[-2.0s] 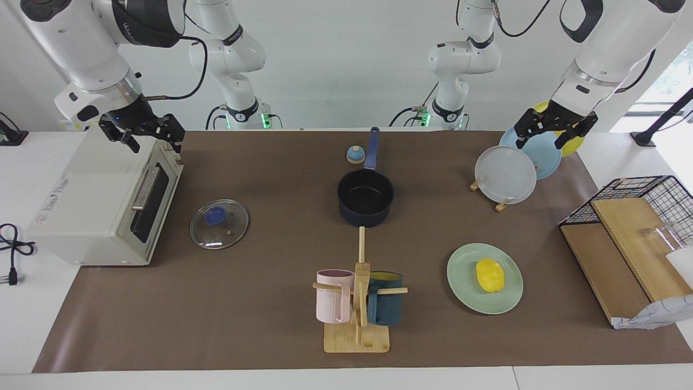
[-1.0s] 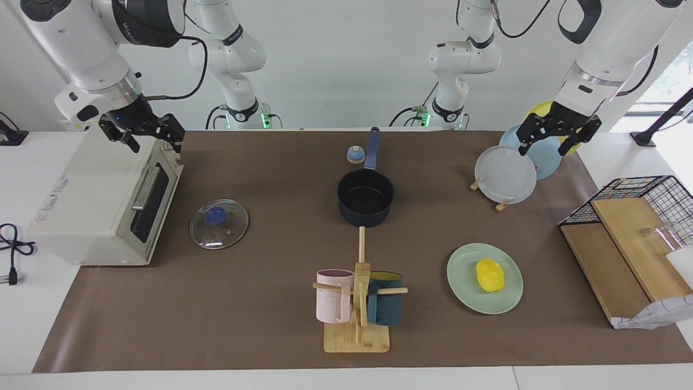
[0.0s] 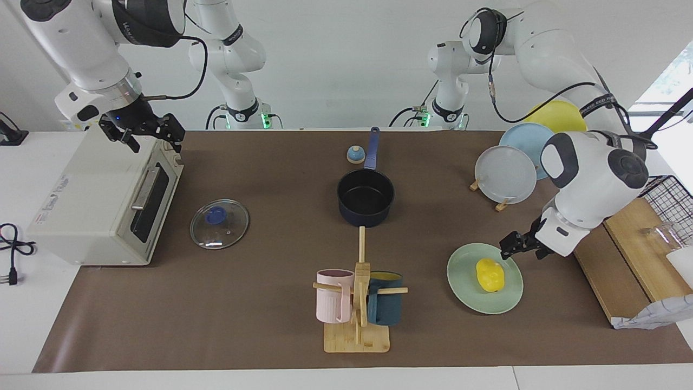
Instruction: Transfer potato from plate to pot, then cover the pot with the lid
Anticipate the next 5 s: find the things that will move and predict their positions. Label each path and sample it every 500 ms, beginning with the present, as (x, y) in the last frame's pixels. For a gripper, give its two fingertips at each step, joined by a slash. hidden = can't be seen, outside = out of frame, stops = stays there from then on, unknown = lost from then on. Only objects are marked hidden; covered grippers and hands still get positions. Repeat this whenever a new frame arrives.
yellow potato: (489, 275) (490, 275) (491, 276) (492, 274) (491, 259) (444, 204) (384, 181) (367, 185) (366, 191) stops
robot's left gripper: (506, 256)/(538, 256) (487, 278)/(519, 279) (482, 283)/(514, 285) (482, 281)/(511, 283) (480, 274)/(502, 275) (444, 201)/(467, 200) (366, 187)/(386, 186) (356, 190)/(375, 190) (355, 197)/(374, 197) stops
robot's right gripper: (138, 150)/(177, 150) (138, 150)/(177, 150) (138, 150)/(177, 150) (138, 150)/(177, 150) (160, 171)/(199, 167) (193, 212)/(228, 205) (201, 216)/(234, 207) (208, 215)/(238, 204) (199, 221)/(229, 209) stops

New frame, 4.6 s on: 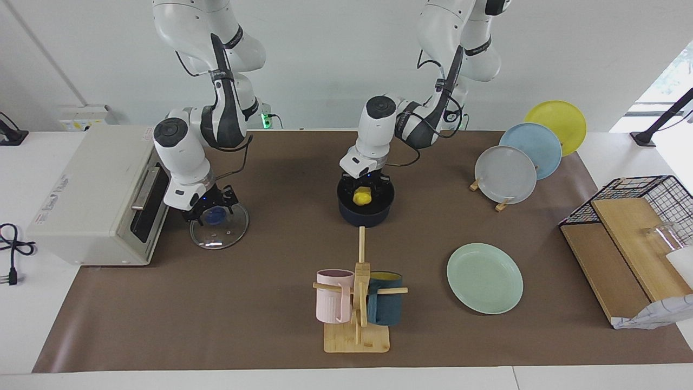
glass lid with blue knob: (219, 223) (219, 223) (225, 219) (276, 196) (330, 178) (362, 179) (368, 187) stops
robot's left gripper: (351, 199)/(370, 201) (351, 198)/(375, 202) (361, 193)/(390, 195) (422, 165)/(457, 165) (517, 144)/(553, 145) (520, 140)/(557, 141) (514, 142)/(551, 142) stops
robot's right gripper: (203, 223)/(230, 213) (206, 224)/(227, 216) (208, 220)/(229, 213) (263, 192)/(285, 185) (318, 174)/(340, 171) (358, 171)/(379, 169) (358, 184)/(379, 182) (357, 186)/(377, 184) (356, 187)/(376, 185) (351, 187)/(381, 185) (319, 177)/(351, 177)

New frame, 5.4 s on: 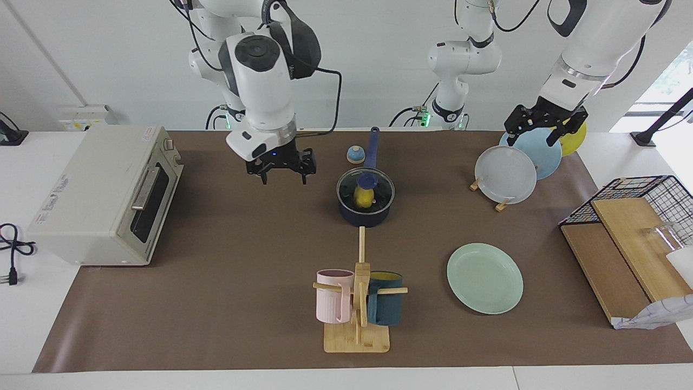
robot's right gripper: (263, 182)/(299, 182) (236, 164)/(274, 166) (228, 168)/(266, 170) (195, 169)/(233, 172) (155, 164)/(193, 167) (166, 161)/(204, 163) (167, 154)/(204, 156) stops

